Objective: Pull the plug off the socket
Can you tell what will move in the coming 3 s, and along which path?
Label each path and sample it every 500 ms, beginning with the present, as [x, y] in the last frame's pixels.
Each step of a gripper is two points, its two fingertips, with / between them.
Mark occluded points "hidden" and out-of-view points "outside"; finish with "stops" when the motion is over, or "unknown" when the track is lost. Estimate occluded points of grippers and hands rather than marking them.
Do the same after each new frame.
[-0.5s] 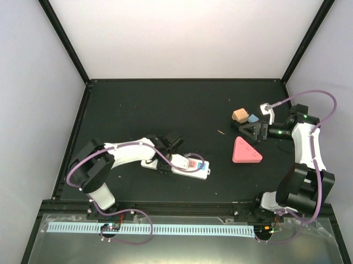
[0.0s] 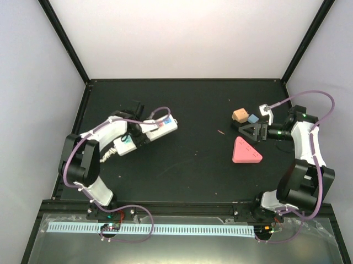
white power strip: [146, 135] [124, 129] [109, 125] stops
left gripper: [143, 145]/[136, 130] [126, 136]/[117, 126] [114, 130]/[103, 123] [112, 127]/[111, 117] [109, 113]/[112, 102] [129, 133]/[138, 121] [132, 153]/[141, 136]
right gripper: [239, 130]/[242, 127] [238, 130]/[241, 127] [236, 130]/[239, 128] [236, 129]/[239, 125] [235, 125]/[236, 115] [232, 128]/[223, 117] [234, 145]/[227, 131]

